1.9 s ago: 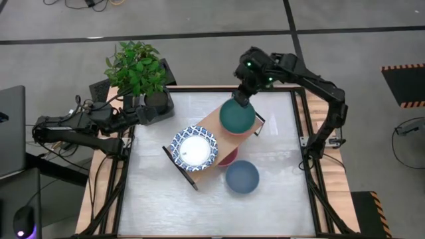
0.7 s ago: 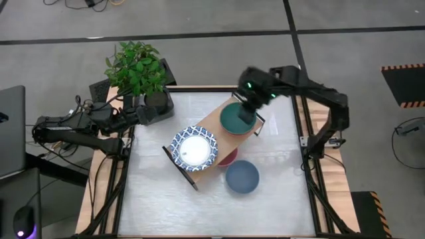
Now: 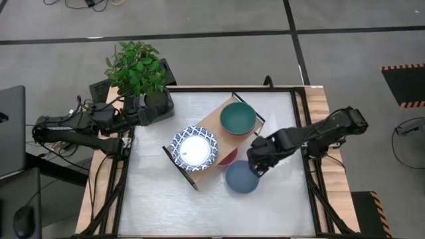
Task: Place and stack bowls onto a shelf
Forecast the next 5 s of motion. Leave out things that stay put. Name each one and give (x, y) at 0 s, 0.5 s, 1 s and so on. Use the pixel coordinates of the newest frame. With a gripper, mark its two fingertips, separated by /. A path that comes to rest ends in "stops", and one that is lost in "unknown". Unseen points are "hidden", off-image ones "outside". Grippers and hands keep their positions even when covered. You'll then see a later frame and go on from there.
blue bowl: (242, 177) (243, 177) (245, 179) (249, 179) (256, 144) (254, 117) (244, 114) (240, 113) (240, 113) (238, 116) (238, 116)
robot's right gripper: (260, 165)/(267, 158) (253, 171)/(260, 164) (253, 174)/(256, 171) (259, 176)/(259, 176) (260, 143)/(260, 143) (261, 108)/(262, 108) (250, 106)/(250, 106) (245, 106)/(246, 106) (247, 107)/(248, 107) (247, 109)/(250, 107) (250, 102)/(254, 100)

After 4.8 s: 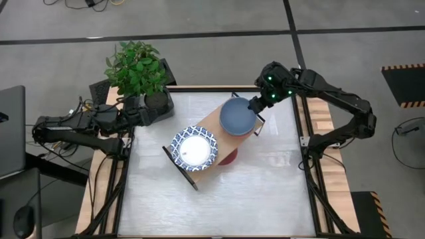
robot's left gripper: (162, 108)/(165, 109) (162, 109)/(165, 109) (162, 109)/(165, 109) (162, 109)/(165, 109) (162, 109)/(165, 109) (162, 109)/(165, 110) (161, 111)/(165, 112) (161, 112)/(165, 112) (173, 117)/(176, 117) (186, 112)/(186, 112) (184, 119)/(184, 119)
robot's right gripper: (247, 107)/(251, 105) (251, 92)/(254, 90) (247, 99)/(248, 98) (248, 99)/(249, 99) (256, 142)/(256, 140) (249, 167)/(247, 157) (239, 168)/(235, 158) (240, 169)/(237, 160) (253, 186)/(253, 185) (258, 195)/(259, 194) (259, 192)/(259, 192)

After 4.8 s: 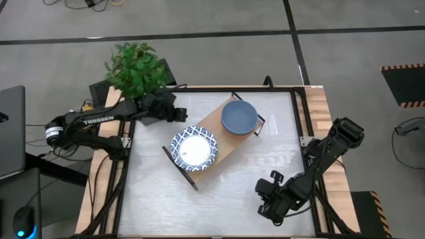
blue and white patterned plate: (194, 149) (196, 151) (198, 153) (199, 153) (199, 153) (199, 153) (200, 154) stops
robot's left gripper: (188, 116)/(188, 116) (181, 126)/(181, 126) (178, 126)/(178, 126) (181, 125)/(181, 125) (183, 123)/(183, 123) (187, 124)/(187, 124) (201, 131)/(201, 131) (206, 143)/(206, 143) (197, 131)/(197, 131) (202, 129)/(202, 129) (207, 138)/(207, 138)
robot's right gripper: (259, 195)/(259, 194) (259, 190)/(260, 190) (260, 190)/(260, 190) (259, 190)/(259, 189) (259, 188)/(259, 188) (258, 188)/(258, 188) (258, 188)/(258, 187) (255, 184)/(255, 183) (251, 183)/(253, 180) (247, 182)/(248, 180) (237, 177)/(238, 174)

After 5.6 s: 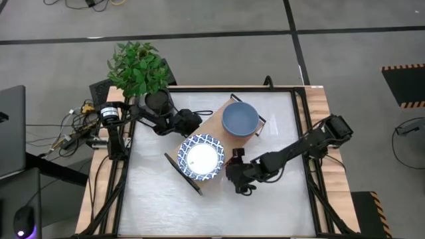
pink bowl: (222, 151) (220, 150) (221, 150) (222, 152) (228, 156) (234, 161) (240, 162) (246, 165) (250, 170) (253, 175) (257, 175)
robot's left gripper: (207, 139)/(207, 139) (207, 140)/(207, 140) (205, 139)/(205, 139) (204, 138)/(204, 138) (204, 140)/(204, 140) (199, 138)/(199, 138) (194, 129)/(194, 129) (193, 124)/(193, 124) (192, 115)/(192, 115) (191, 110)/(191, 110) (192, 118)/(192, 118)
robot's right gripper: (227, 175)/(227, 167) (226, 171)/(225, 163) (227, 167)/(227, 159) (227, 167)/(227, 159) (231, 176)/(229, 169) (239, 176)/(239, 174) (239, 176)/(239, 175) (242, 190)/(242, 189) (248, 195)/(249, 195) (251, 197)/(251, 197) (253, 197)/(253, 196)

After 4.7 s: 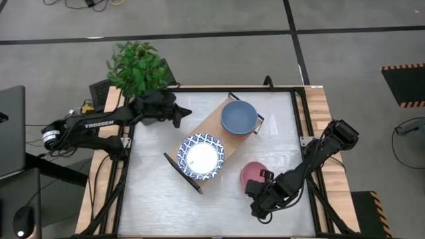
pink bowl: (255, 177) (258, 173) (261, 169) (261, 152) (252, 116) (245, 105) (237, 105) (236, 106) (240, 106) (244, 106) (246, 106)
robot's left gripper: (192, 112)/(192, 112) (193, 122)/(193, 122) (192, 119)/(192, 119) (184, 115)/(184, 115) (179, 123)/(179, 123) (166, 119)/(166, 119) (167, 116)/(167, 116) (170, 117)/(170, 117) (172, 117)/(172, 117) (172, 115)/(172, 115) (176, 112)/(176, 112)
robot's right gripper: (253, 197)/(253, 196) (254, 196)/(254, 196) (262, 190)/(262, 190) (272, 171)/(271, 170) (263, 131)/(263, 131) (254, 131)/(254, 130) (247, 125)/(247, 124) (247, 124)/(247, 124) (250, 125)/(249, 125) (258, 122)/(258, 121) (261, 126)/(260, 126)

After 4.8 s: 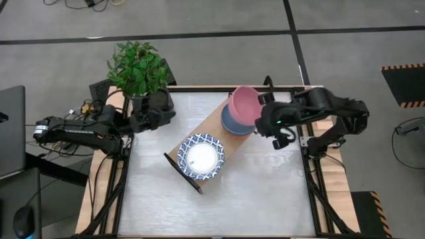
pink bowl: (247, 106) (245, 108) (243, 110) (241, 113) stops
robot's left gripper: (174, 113)/(174, 113) (176, 109)/(176, 109) (177, 110)/(177, 110) (177, 110)/(177, 110) (177, 110)/(177, 110) (176, 110)/(176, 110) (161, 108)/(161, 108) (161, 120)/(161, 120) (155, 129)/(155, 129) (165, 137)/(165, 137) (167, 137)/(167, 137)
robot's right gripper: (257, 124)/(257, 123) (262, 122)/(261, 122) (256, 126)/(256, 126) (256, 127)/(255, 126) (256, 127)/(254, 124) (257, 127)/(252, 117) (278, 120)/(277, 108) (291, 128)/(289, 117) (290, 135)/(287, 125) (272, 147)/(269, 139) (268, 149)/(266, 142)

